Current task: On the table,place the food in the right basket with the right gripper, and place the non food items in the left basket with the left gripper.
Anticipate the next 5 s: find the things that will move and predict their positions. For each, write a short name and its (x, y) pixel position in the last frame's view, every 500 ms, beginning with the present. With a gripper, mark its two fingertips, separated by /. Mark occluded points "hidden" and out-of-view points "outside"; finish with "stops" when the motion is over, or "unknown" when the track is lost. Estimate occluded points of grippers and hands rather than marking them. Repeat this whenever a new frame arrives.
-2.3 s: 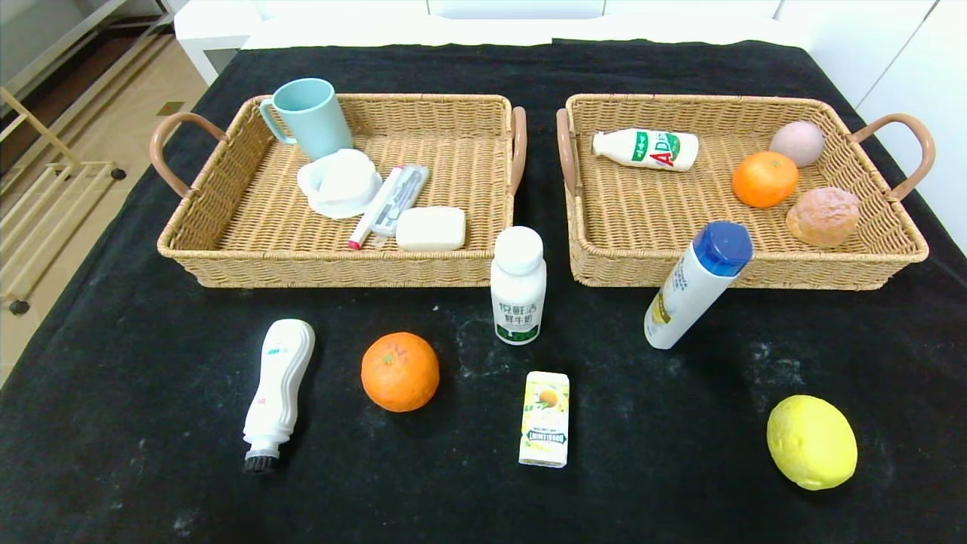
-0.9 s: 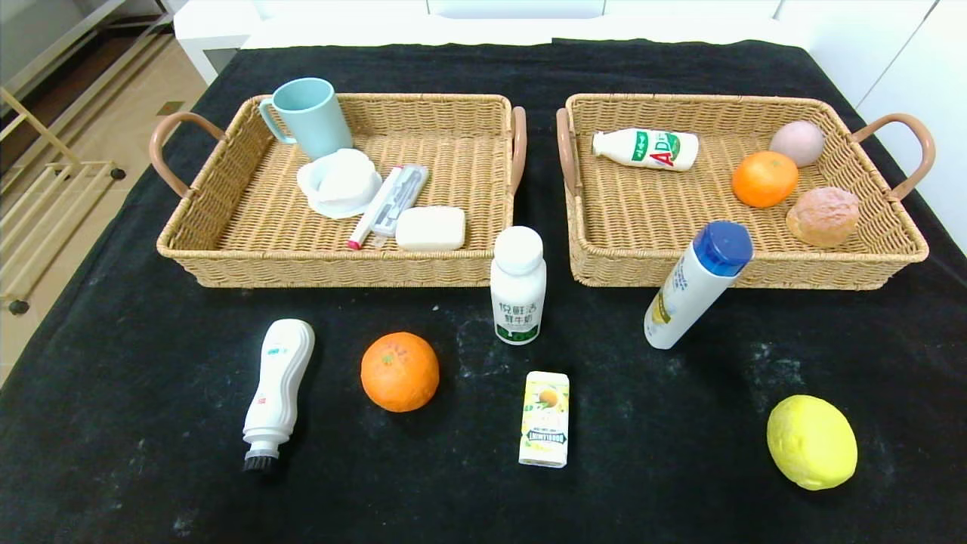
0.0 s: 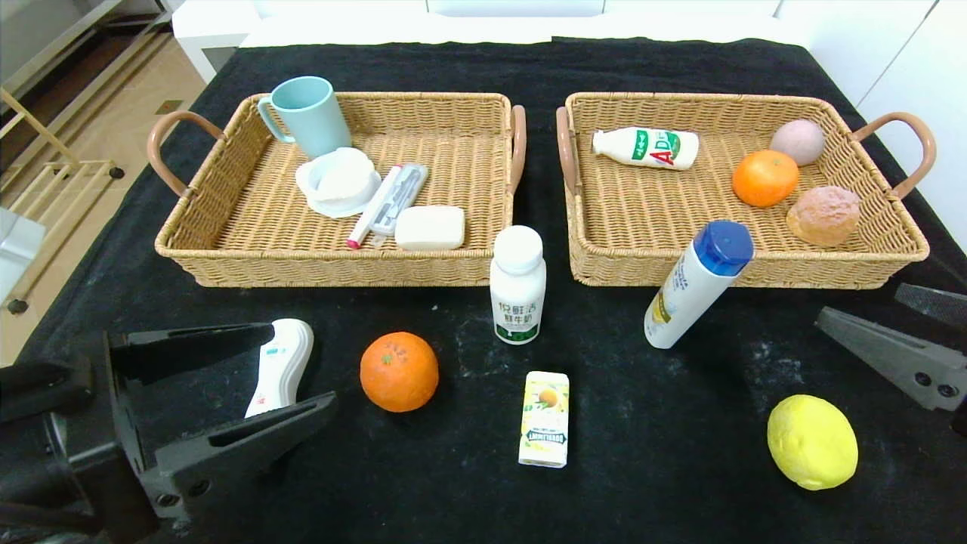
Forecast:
left gripper: (275, 329)/(337, 399) (276, 332)/(339, 402) (278, 335)/(341, 406) (273, 333)/(335, 406) (264, 332)/(328, 406) (258, 331)/(323, 408) (254, 332)/(319, 413) (251, 331)/(314, 413) stops
right gripper: (819, 314)/(897, 290) (815, 316)/(904, 295) (812, 319)/(910, 300) (817, 342)/(913, 333) (813, 363)/(896, 363) (788, 384)/(860, 388) (766, 416)/(831, 431) (744, 420)/(826, 445) (759, 426)/(834, 452) stops

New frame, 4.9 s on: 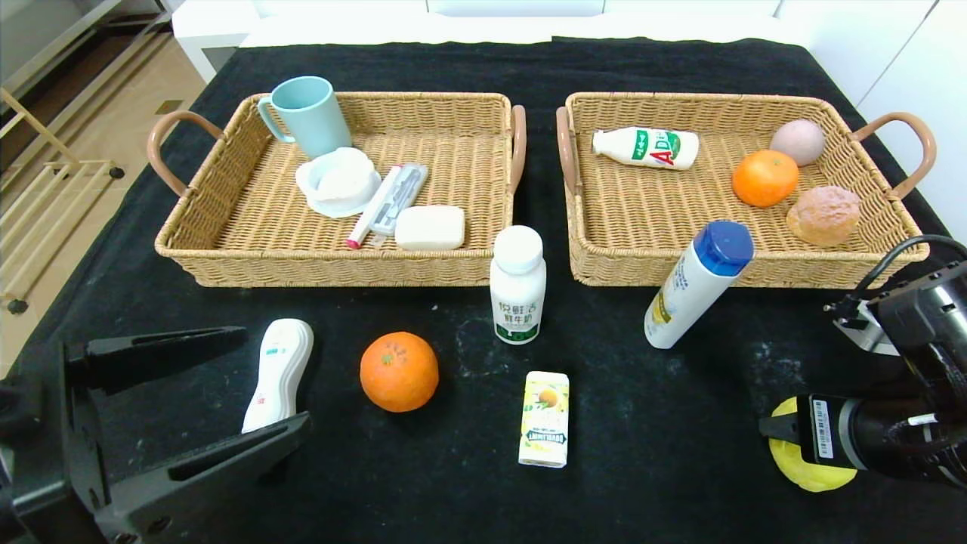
yellow lemon: (813, 443) (824, 441) (839, 419) (840, 336) (804, 249) (759, 198) (735, 184) (721, 184) (711, 186) (714, 191) (717, 196)
left gripper: (248, 332)/(310, 417) (249, 334)/(311, 423) (249, 335)/(311, 425) (246, 333)/(309, 424) (243, 330)/(305, 422) (239, 328)/(302, 422) (235, 327)/(298, 422) (232, 326)/(294, 423) stops
right gripper: (759, 428)/(834, 452) (770, 425)/(844, 450) (781, 403)/(857, 426) (780, 323)/(860, 339) (752, 237)/(828, 251) (717, 183)/(785, 199) (701, 168)/(761, 186) (694, 167)/(745, 186) (697, 180)/(745, 197) (725, 230)/(785, 239) (753, 280)/(826, 281)

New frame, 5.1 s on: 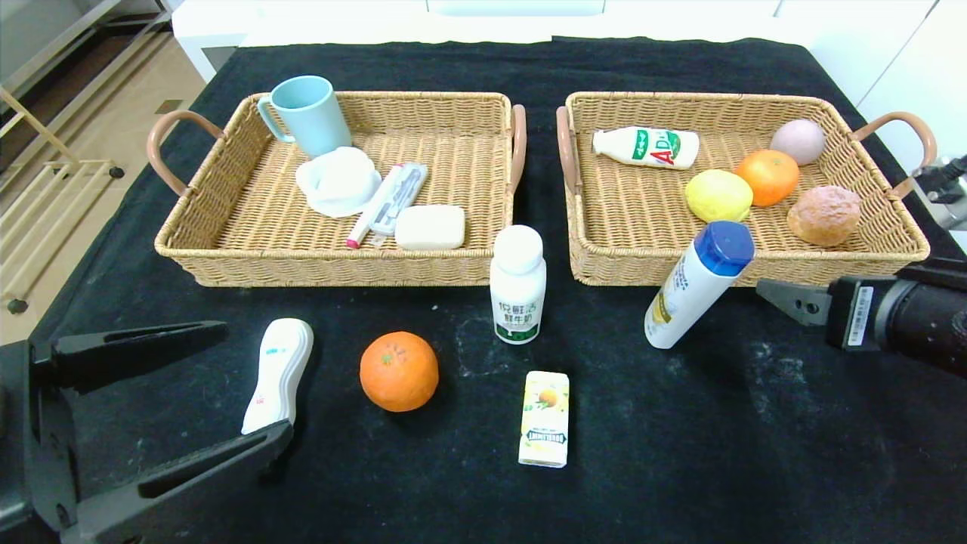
left gripper: (228, 328)/(290, 426) (231, 331)/(294, 429) (234, 334)/(297, 432) (232, 331)/(295, 429) (229, 328)/(293, 426) (227, 325)/(290, 423) (220, 322)/(284, 422) (213, 320)/(277, 421) (206, 317)/(269, 420) (198, 314)/(261, 419) (193, 313)/(254, 419)
right gripper: (757, 287)/(831, 287) (760, 337)/(840, 322) (763, 386)/(849, 357) (707, 409)/(802, 379) (642, 427)/(747, 401) (577, 445)/(691, 422) (548, 434)/(654, 417) (523, 422)/(618, 411) (500, 412)/(586, 406) (501, 416)/(586, 412) (507, 420)/(582, 418)

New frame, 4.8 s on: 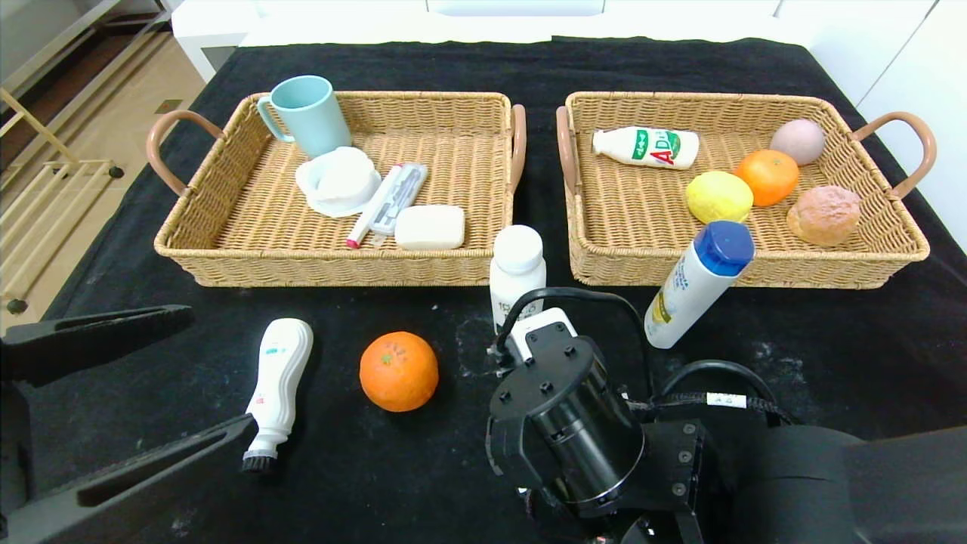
small yellow juice carton: hidden hidden hidden hidden (603, 478) (673, 485) (738, 476) (784, 434) (810, 348) (803, 268) (792, 188)
right gripper: (502, 419)/(586, 416) (514, 423)/(575, 422) (528, 436)/(578, 430) (544, 458)/(594, 440) (560, 479)/(610, 450) (626, 489)/(684, 457) (688, 471)/(750, 443) (735, 424)/(798, 403) (762, 343)/(827, 329) (759, 264)/(820, 256) (750, 186)/(807, 183)

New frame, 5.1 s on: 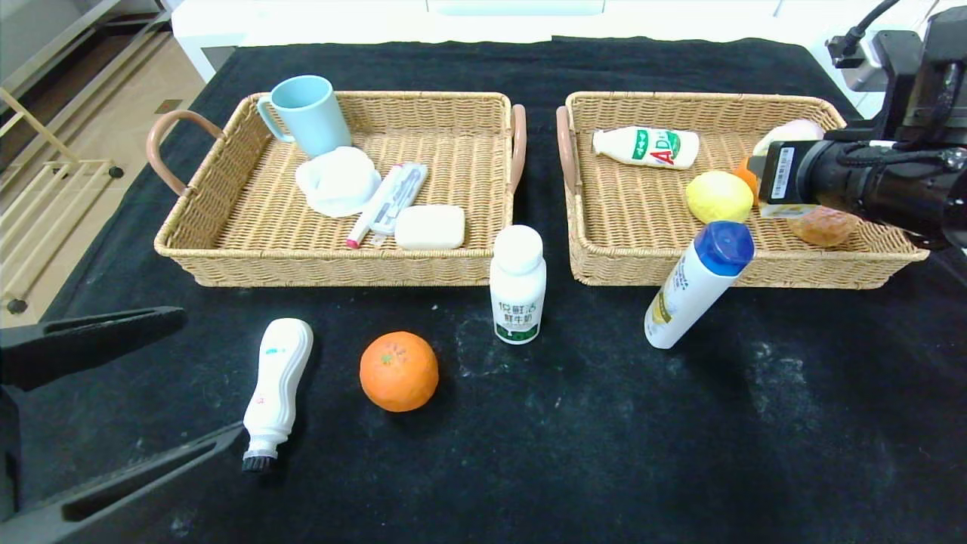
small yellow juice carton: (789, 166) (766, 159) (736, 192) (718, 219) stops
right gripper: (748, 165)/(804, 163) (729, 156)/(781, 155) (717, 149)/(780, 152) (724, 163)/(796, 165) (750, 206)/(825, 201) (788, 289)/(884, 268) (761, 362)/(850, 326) (703, 360)/(794, 326) (659, 317)/(755, 295) (645, 292)/(742, 279) (656, 289)/(735, 282)

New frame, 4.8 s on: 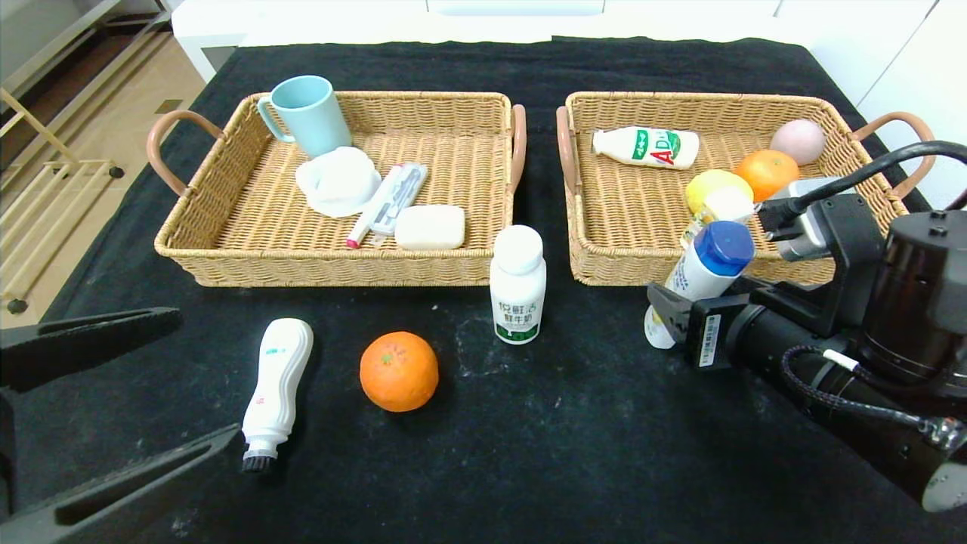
white shampoo bottle with blue cap: (697, 283) (697, 281) (692, 286) (660, 323) (579, 380) (531, 404) (508, 405) (495, 403) (481, 416) (465, 424) (437, 443)
right gripper: (648, 290)/(742, 281) (668, 287)/(723, 282) (665, 294)/(722, 287) (629, 339)/(695, 321) (548, 400)/(614, 376) (501, 424)/(562, 395) (478, 422)/(535, 395) (464, 418)/(522, 392) (450, 434)/(506, 405) (427, 439)/(502, 403) (403, 467)/(486, 419)

